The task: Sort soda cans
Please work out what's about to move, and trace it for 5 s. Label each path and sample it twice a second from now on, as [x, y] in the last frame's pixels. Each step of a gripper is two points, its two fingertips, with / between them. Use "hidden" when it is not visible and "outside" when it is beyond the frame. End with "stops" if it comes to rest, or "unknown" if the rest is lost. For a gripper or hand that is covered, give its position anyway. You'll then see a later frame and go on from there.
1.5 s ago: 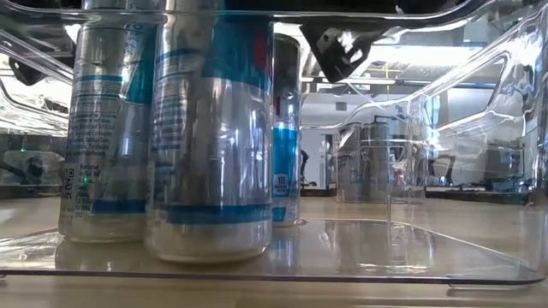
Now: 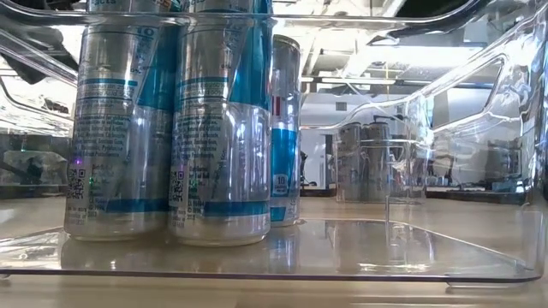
silver and blue Red Bull can: [223, 110] [223, 110] [223, 110] [223, 110] [217, 111] [202, 115] [185, 117] [171, 117] [169, 117] [168, 117] [174, 120]
silver and blue Red Bull can: [122, 112] [122, 112] [122, 112] [122, 112] [117, 113] [103, 113] [87, 113] [73, 112] [70, 112] [70, 112] [81, 113]
silver and blue Red Bull can: [265, 130] [265, 130] [265, 130] [265, 130] [259, 132] [237, 135] [217, 137] [203, 136] [200, 136] stops
clear plastic bin: [259, 144] [259, 144] [259, 144] [259, 144] [245, 145] [213, 146] [186, 148] [168, 149] stops
robot's left gripper: [89, 79]/[89, 79] [54, 131]/[54, 131] [70, 198]/[70, 198] [62, 203]/[62, 203] [43, 209]/[43, 209] outside outside outside outside [45, 142]/[44, 142] [36, 136]/[36, 136]
robot's right gripper: [399, 29]/[399, 30] [536, 115]/[536, 115] outside [527, 214]/[527, 214] [451, 217]/[451, 217] [395, 215]/[395, 215] [342, 207]/[342, 207] [345, 178]/[345, 178] [492, 91]/[491, 91] [470, 146]/[469, 146] [371, 152]/[371, 152]

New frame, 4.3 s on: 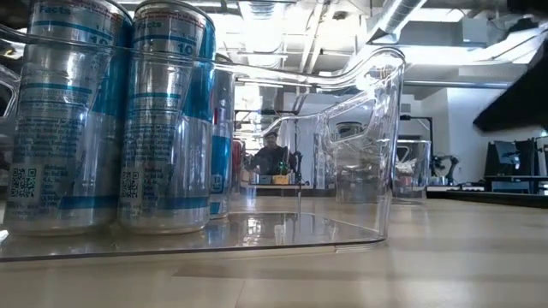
silver and blue Red Bull can: [169, 117] [168, 117] [184, 125] [215, 132] [243, 137] [270, 142] [287, 145] stops
silver and blue Red Bull can: [70, 112] [69, 112] [98, 115] [147, 121] [196, 129] [245, 137] [275, 142] stops
clear plastic bin: [164, 149] [163, 149] [175, 147] [190, 145] [217, 149] [244, 152] [262, 155] stops
robot's left gripper: [31, 139]/[31, 139] [32, 142]/[32, 142] [37, 136]/[37, 136] [31, 120]/[31, 120] [70, 147]/[70, 147] [145, 138]/[145, 138] [166, 134]/[166, 134] [137, 113]/[135, 112] [182, 91]/[178, 95] [188, 111]/[184, 113] [190, 119]/[186, 121]
robot's right gripper: [495, 108]/[494, 108] [397, 148]/[397, 148] [338, 158]/[338, 158] [341, 158]/[341, 158] [347, 149]/[347, 149] [353, 147]/[353, 147] [349, 150]/[349, 150] [368, 103]/[368, 103] [382, 69]/[384, 73] stops

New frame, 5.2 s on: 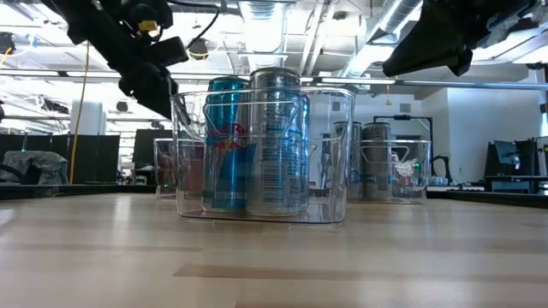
clear plastic bin: [202, 169] [202, 169] [202, 169] [190, 167] [171, 164] [144, 160] [113, 157] stops
red soda can: [197, 168] [197, 168] [197, 168] [183, 166] [165, 163] [144, 158] [121, 155] stops
red soda can: hidden hidden hidden hidden [198, 163] [184, 159] [168, 156] stops
robot's left gripper: [190, 123]/[187, 124] [189, 155]/[186, 158] [188, 156]/[187, 157] [176, 160]/[175, 160] [152, 145]/[150, 145] [108, 141]/[104, 140] [62, 131]/[56, 129] [79, 121]/[61, 115] [94, 99]/[62, 84] [108, 80]/[80, 64] [121, 62]/[102, 48]
robot's right gripper: [384, 68]/[386, 72] [386, 68]/[387, 72] [387, 69]/[388, 73] [387, 69]/[388, 73] [383, 73]/[385, 77] [381, 77]/[382, 81] [365, 131]/[367, 132] [350, 141]/[351, 142] [328, 130]/[329, 131] [324, 129]/[325, 129] [354, 146]/[354, 147]

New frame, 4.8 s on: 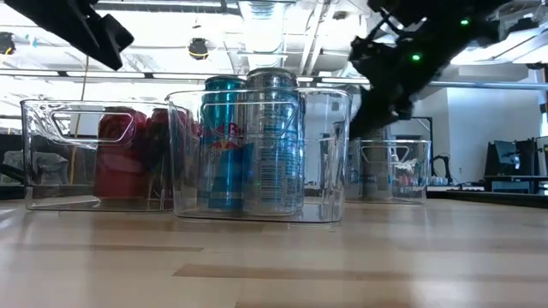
robot's left gripper: [118, 67]/[96, 53] [127, 56]/[112, 44] [127, 57]/[111, 45] [128, 58]/[113, 46] [117, 74]/[102, 64] [120, 66]/[105, 54] [120, 66]/[105, 56] [119, 67]/[104, 57] [117, 70]/[102, 59] [121, 67]/[106, 57] [127, 62]/[112, 52]
robot's right gripper: [339, 135]/[340, 136] [352, 168]/[352, 168] [329, 168]/[329, 168] [320, 159]/[321, 159] [359, 126]/[359, 126] [344, 140]/[344, 141] [339, 118]/[339, 120] [305, 131]/[305, 132] [300, 145]/[300, 145] [371, 82]/[371, 84] [371, 100]/[373, 105]

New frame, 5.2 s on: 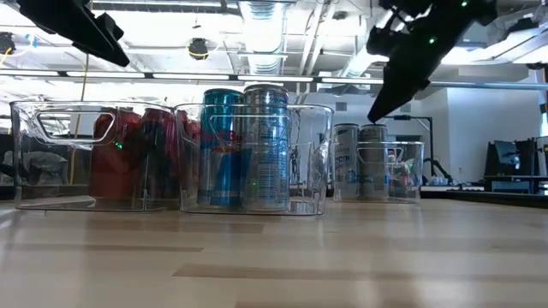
clear plastic bin: [376, 172] [376, 172] [378, 170] [390, 168] [403, 165] [412, 163] [415, 162] [417, 161] stops
silver Celsius can: [346, 162] [346, 162] [348, 160] [353, 156] [358, 152] [361, 149] stops
silver Celsius can: [373, 163] [373, 163] [375, 162] [384, 158] [393, 154] [399, 152] [400, 151] stops
robot's left gripper: [127, 62]/[112, 52] [127, 63]/[112, 52] [127, 63]/[112, 53] [127, 62]/[112, 53] [127, 62]/[112, 52] [128, 62]/[114, 53] [129, 62]/[115, 53] [129, 63]/[116, 53] [129, 63]/[116, 53] [129, 43]/[118, 32] [141, 6]/outside
robot's right gripper: [369, 117]/[371, 119] [366, 144]/[368, 145] [363, 157]/[363, 157] [371, 157]/[371, 157] [389, 150]/[389, 150] [418, 127]/[417, 128] [407, 139]/[406, 140] [417, 135]/[415, 136] [423, 123]/[418, 127] [418, 92]/[401, 110] outside/[393, 11]

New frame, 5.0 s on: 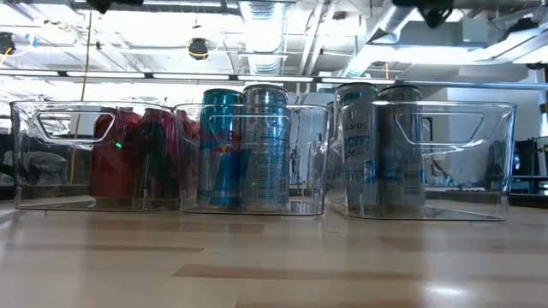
robot's left gripper: [141, 6]/outside outside [119, 12]/[119, 11] [106, 37]/[106, 37] [112, 32]/[112, 32] [111, 44]/[111, 44] [108, 39]/[108, 39] [117, 52]/[117, 52] [125, 70]/[125, 70] [129, 83]/[129, 83] [131, 81]/[131, 81]
robot's right gripper: outside/[393, 11] outside [441, 7]/[441, 7] [452, 30]/[452, 30] [455, 28]/[455, 28] [459, 30]/[459, 31] [459, 33]/[458, 33] [454, 41]/[454, 41] [439, 70]/[439, 70] [432, 75]/[432, 75] [430, 81]/[430, 81]

